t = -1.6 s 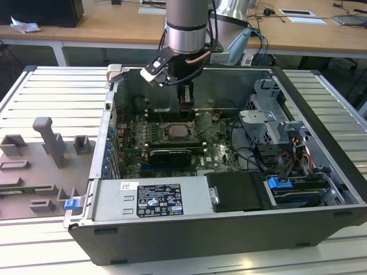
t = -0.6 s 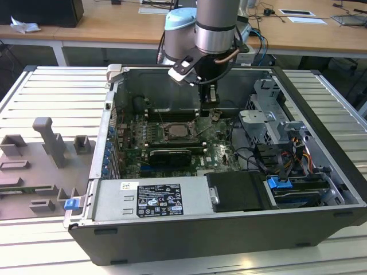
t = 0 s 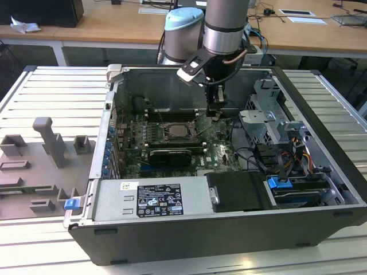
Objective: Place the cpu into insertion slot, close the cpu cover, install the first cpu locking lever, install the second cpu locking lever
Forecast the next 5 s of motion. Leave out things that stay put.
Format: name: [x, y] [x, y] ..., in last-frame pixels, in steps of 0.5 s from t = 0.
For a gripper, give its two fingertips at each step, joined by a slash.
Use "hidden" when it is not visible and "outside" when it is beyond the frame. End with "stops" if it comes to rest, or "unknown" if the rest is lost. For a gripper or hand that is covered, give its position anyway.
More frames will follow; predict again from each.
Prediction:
metal cpu cover: [202, 124] [202, 124] [202, 124] [202, 124] [201, 123] [200, 123] [197, 121] [190, 125] [184, 129] [179, 131] [179, 131]
gripper: [211, 117]/[211, 117] [216, 117]/[216, 117] [218, 118]/[218, 118] [218, 119]/[218, 119] [217, 120]/[217, 120] [214, 120]/[214, 120] [210, 120]/[210, 120] [199, 121]/[199, 121] [193, 122]/[193, 122] [187, 125]/[187, 124] [185, 125]/[185, 125]

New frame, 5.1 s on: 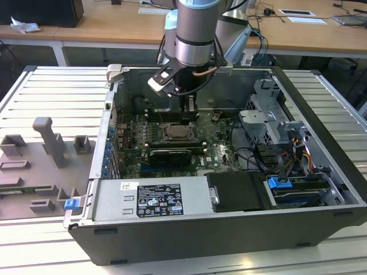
gripper: [184, 125]/[184, 125] [184, 125]/[183, 125] [182, 125]/[182, 125] [182, 125]/[182, 125] [183, 118]/[182, 117] [184, 112]/[184, 112] [185, 111]/[185, 111] [185, 111]/[185, 111] [184, 108]/[184, 108] stops

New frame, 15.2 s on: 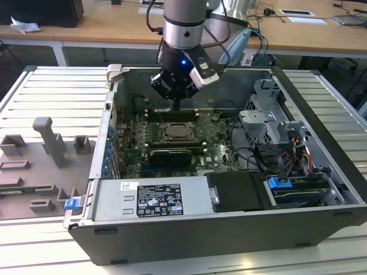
thin metal cpu locking lever: [161, 117] [161, 117] [162, 117] [165, 117] [168, 117] [172, 117] [175, 117] stops
gripper: [178, 111]/[178, 111] [161, 112]/[161, 112] [153, 113]/[153, 113] [152, 111]/[152, 111] [153, 110]/[153, 110] [159, 110]/[159, 110] [166, 111]/[165, 111] [173, 111]/[173, 111] [174, 111]/[174, 111] [174, 112]/[174, 112] [175, 113]/[175, 113]

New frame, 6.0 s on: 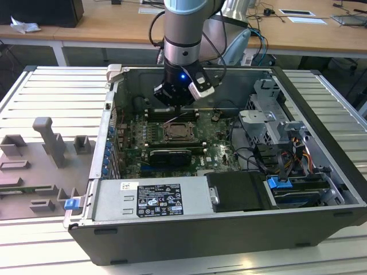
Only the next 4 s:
gripper: [177, 116]/[177, 116] [178, 116]/[178, 116] [180, 117]/[179, 117] [181, 118]/[181, 118] [182, 119]/[182, 119] stops

